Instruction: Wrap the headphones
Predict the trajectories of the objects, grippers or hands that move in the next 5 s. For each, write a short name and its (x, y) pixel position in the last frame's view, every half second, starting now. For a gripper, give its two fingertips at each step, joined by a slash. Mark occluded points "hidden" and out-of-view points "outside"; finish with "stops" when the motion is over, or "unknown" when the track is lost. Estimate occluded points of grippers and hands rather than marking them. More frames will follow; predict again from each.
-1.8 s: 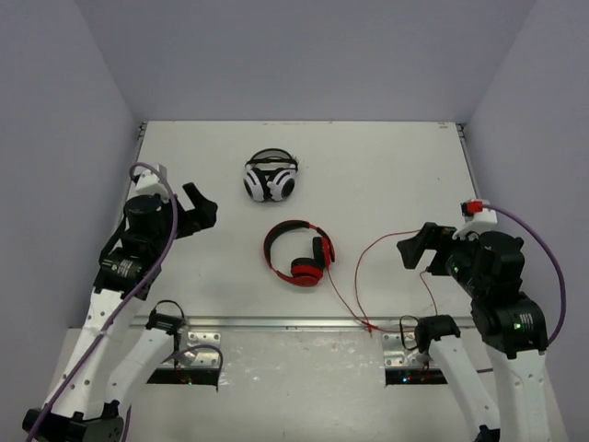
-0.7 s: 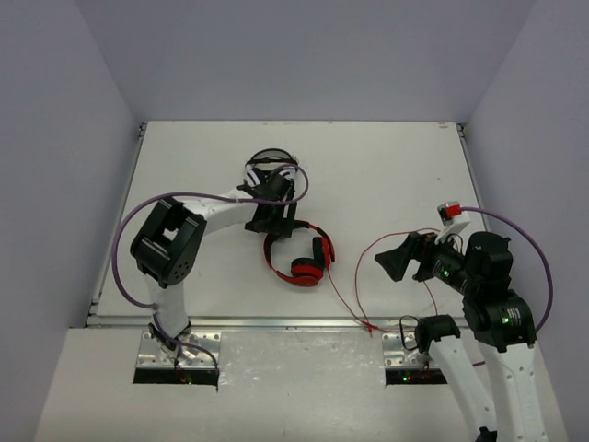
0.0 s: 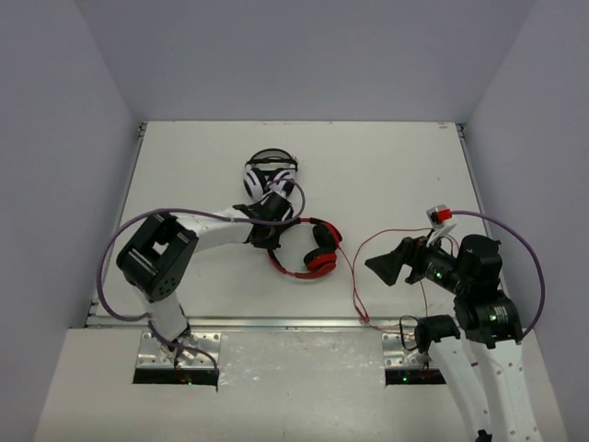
red headphones: (305, 249) (294, 223) (281, 199) (271, 183) (267, 202) (290, 251) (309, 279) (313, 285) (310, 280) (311, 275) (309, 251)
red headphone cable: (387, 279) (387, 271) (385, 264) (381, 259) (372, 256) (373, 268) (375, 275) (372, 274) (369, 273) (366, 271) (350, 264)
robot's left gripper: (271, 246)/(271, 246) (249, 214)/(250, 214) (236, 194)/(237, 195) (216, 178)/(217, 177) (217, 185)/(217, 185) (254, 214)/(255, 214) (288, 247)/(288, 247) (289, 247)/(289, 247) (288, 244)/(288, 245) (280, 233)/(281, 234) (275, 205)/(276, 206)
robot's right gripper: (367, 261)/(390, 253) (346, 262)/(355, 251) (321, 260)/(326, 248) (329, 268)/(330, 267) (341, 257)/(341, 257) (349, 235)/(349, 235) (354, 236)/(354, 236) (346, 233)/(346, 233) (337, 236)/(337, 236) (318, 236)/(319, 235) (304, 241)/(305, 240)

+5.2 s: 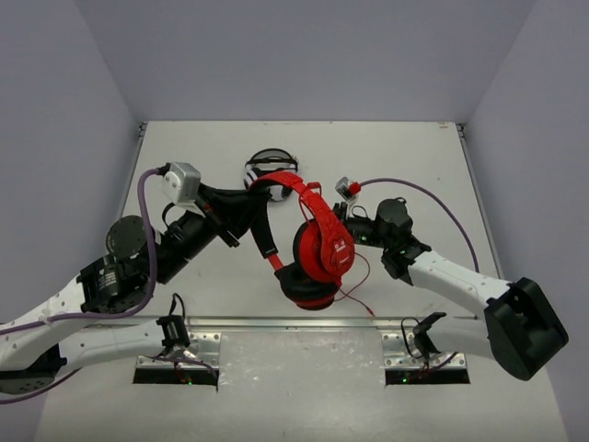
red headphones: (306, 239) (313, 213) (310, 219) (304, 218) (301, 214) (305, 214) (311, 212) (307, 193) (306, 155) (301, 161) (294, 193)
red headphone cable: (342, 261) (347, 259) (346, 258) (342, 258) (341, 258) (341, 258) (341, 258) (335, 255) (323, 246) (319, 250) (318, 258)
robot's left gripper: (271, 193)/(272, 194) (269, 181)/(270, 182) (271, 185)/(272, 186) (260, 188)/(261, 188) (255, 188)/(256, 188) (260, 188)/(261, 188) (265, 186)/(266, 187) (261, 176)/(262, 176) (252, 154)/(253, 153) (252, 159)/(254, 158) (245, 193)/(246, 193)
robot's right gripper: (300, 239)/(300, 239) (302, 239)/(305, 234) (320, 205)/(336, 205) (339, 209)/(358, 202) (327, 244)/(337, 226) (322, 243)/(330, 227) (322, 235)/(323, 233) (313, 246)/(313, 246) (298, 274)/(298, 274) (293, 272)/(293, 272) (286, 265)/(286, 264)

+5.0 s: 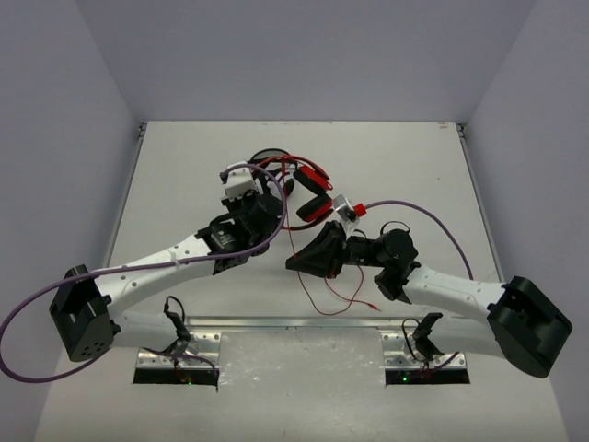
red headphones: (294, 192) (293, 205) (301, 223) (309, 240) (309, 232) (316, 236) (313, 235) (312, 235) (313, 215) (311, 187) (305, 185)
red headphone cable: (318, 258) (321, 255) (327, 255) (334, 254) (334, 244) (336, 246) (333, 243) (325, 237) (316, 224) (310, 210) (308, 209)
robot's left gripper: (245, 193)/(246, 193) (245, 208)/(246, 208) (261, 217)/(262, 217) (269, 228)/(270, 228) (270, 215)/(271, 216) (281, 218)/(282, 218) (273, 212)/(274, 213) (273, 201)/(274, 201) (270, 181)/(272, 181) (260, 161)/(262, 161) (253, 162)/(255, 162)
robot's right gripper: (286, 265)/(286, 264) (288, 256)/(288, 256) (300, 244)/(300, 244) (323, 211)/(323, 211) (339, 186)/(339, 186) (336, 185)/(336, 185) (336, 182)/(336, 182) (319, 188)/(321, 186) (300, 201)/(302, 197) (296, 223)/(296, 223) (302, 229)/(302, 229)

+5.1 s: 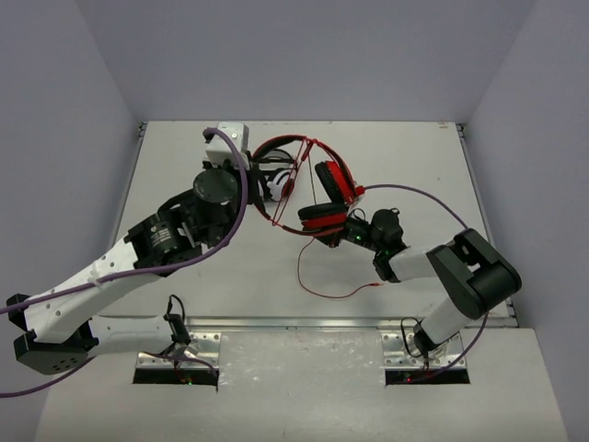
red headphones: (304, 185) (288, 199) (292, 194) (304, 172) (297, 148) (283, 137) (271, 150) (271, 163) (270, 181) (277, 221) (290, 232)
red headphone cable: (307, 209) (311, 217) (311, 212) (305, 196) (297, 185) (285, 183) (274, 194) (270, 204) (273, 213) (286, 233) (299, 232)
robot's left gripper: (252, 162)/(253, 163) (237, 175)/(239, 175) (243, 175)/(245, 175) (251, 155)/(253, 155) (240, 131)/(242, 131) (226, 135)/(227, 134) (228, 159)/(230, 158) (226, 167)/(227, 166) (223, 193)/(224, 193) (235, 214)/(237, 213) (252, 216)/(254, 217)
robot's right gripper: (304, 227)/(304, 227) (342, 209)/(342, 209) (334, 211)/(334, 211) (292, 229)/(292, 229) (273, 267)/(273, 267) (274, 272)/(274, 272) (275, 281)/(275, 281) (250, 283)/(250, 283) (262, 266)/(262, 266) (286, 220)/(286, 220) (317, 188)/(317, 188)

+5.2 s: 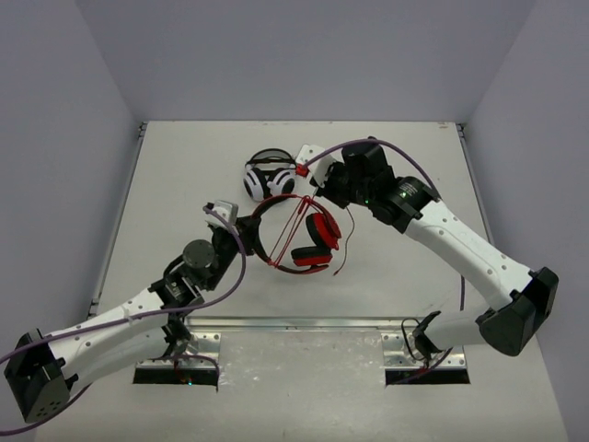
red headphones: (296, 234) (308, 240) (306, 239) (303, 227) (297, 205) (288, 184) (282, 170) (282, 185) (299, 219) (310, 249) (319, 276)
red headphone cable: (305, 230) (313, 232) (310, 230) (298, 215) (290, 197) (283, 181) (275, 177) (274, 191) (290, 219) (300, 247) (308, 267)
robot's left gripper: (258, 217)/(259, 218) (276, 220)/(278, 220) (265, 212)/(267, 213) (262, 191)/(263, 191) (252, 172)/(254, 172) (235, 168)/(237, 168) (233, 171)/(234, 170) (230, 185)/(232, 185) (258, 200)/(260, 201) (280, 217)/(281, 217) (305, 239)/(306, 240)
robot's right gripper: (324, 185)/(324, 185) (328, 185)/(328, 185) (329, 187)/(329, 187) (308, 201)/(308, 200) (294, 206)/(294, 205) (292, 225)/(292, 225) (273, 253)/(273, 253) (267, 259)/(267, 259) (276, 255)/(276, 255) (281, 272)/(281, 272) (282, 283)/(282, 283)

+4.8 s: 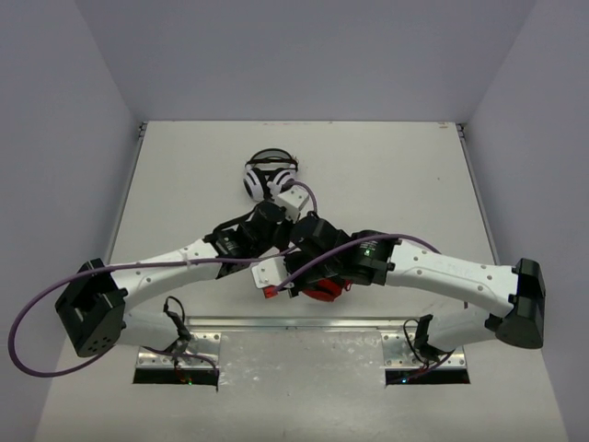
red headphones: (314, 262) (319, 278) (320, 281) (320, 281) (321, 280) (321, 277) (320, 271) (318, 261) (317, 252) (316, 247) (314, 244)
red headphone cable: (305, 259) (309, 268) (310, 270) (310, 270) (310, 269) (310, 266) (309, 260) (307, 253) (306, 247) (306, 243) (304, 241)
robot's left gripper: (293, 227)/(294, 227) (309, 244)/(309, 245) (308, 241)/(309, 242) (308, 240)/(309, 241) (308, 239)/(309, 240) (306, 236)/(307, 237) (303, 230)/(303, 231) (294, 224)/(295, 225) (288, 218)/(289, 219) stops
robot's right gripper: (281, 279)/(281, 279) (281, 283)/(281, 283) (277, 282)/(277, 282) (276, 282)/(276, 282) (279, 278)/(279, 278) (280, 275)/(280, 275) (293, 267)/(293, 267) (301, 256)/(301, 256) (304, 246)/(304, 246) (305, 244)/(306, 241) (303, 247)/(305, 238)

